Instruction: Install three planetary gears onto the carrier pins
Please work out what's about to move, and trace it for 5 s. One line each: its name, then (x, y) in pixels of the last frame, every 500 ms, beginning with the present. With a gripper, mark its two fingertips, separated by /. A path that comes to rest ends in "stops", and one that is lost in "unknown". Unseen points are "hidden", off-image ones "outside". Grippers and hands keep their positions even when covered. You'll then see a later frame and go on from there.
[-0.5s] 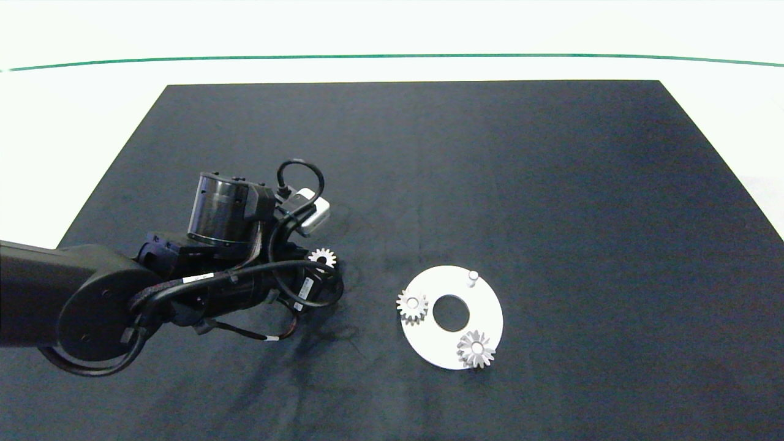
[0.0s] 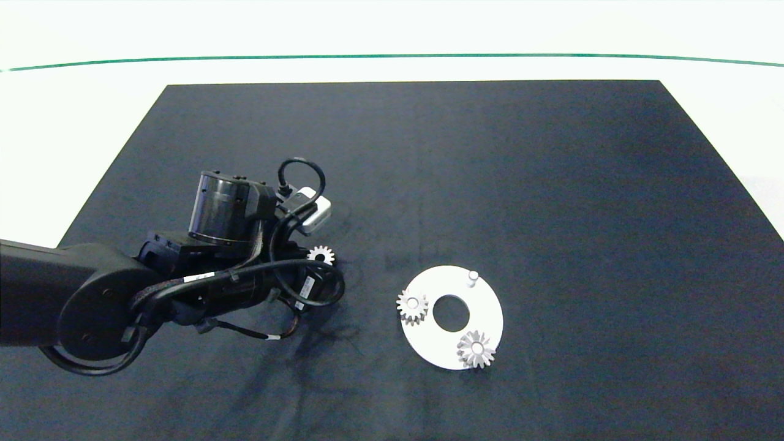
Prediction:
small white gear: (321, 257) (320, 258) (319, 260) (322, 261) (375, 267) (428, 273) (476, 277) (487, 268) hidden hidden hidden
robot's left gripper: (309, 255)/(325, 268) (312, 260)/(320, 267) (315, 263)/(318, 265) (316, 266)/(316, 266) (346, 255)/(346, 255) (419, 255)/(419, 255) (469, 276)/(469, 276) (481, 262)/(481, 262) (480, 270)/(480, 270) (473, 270)/(473, 270) (468, 273)/(468, 273)

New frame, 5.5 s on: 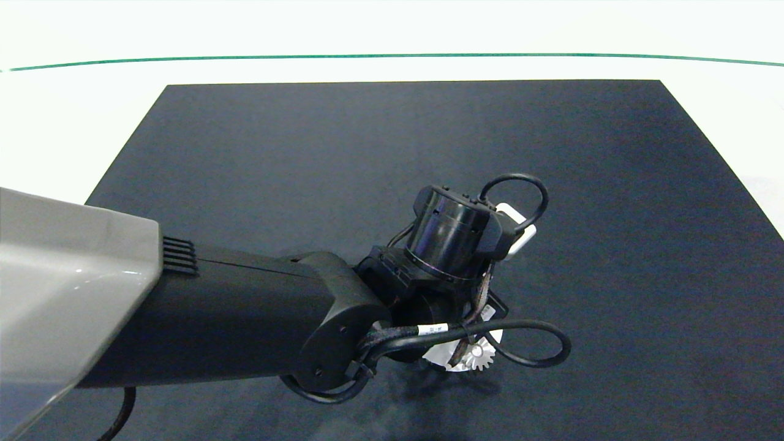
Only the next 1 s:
robot's left gripper: (470, 275)/(470, 275) (445, 250)/(498, 303) (444, 248)/(496, 301)

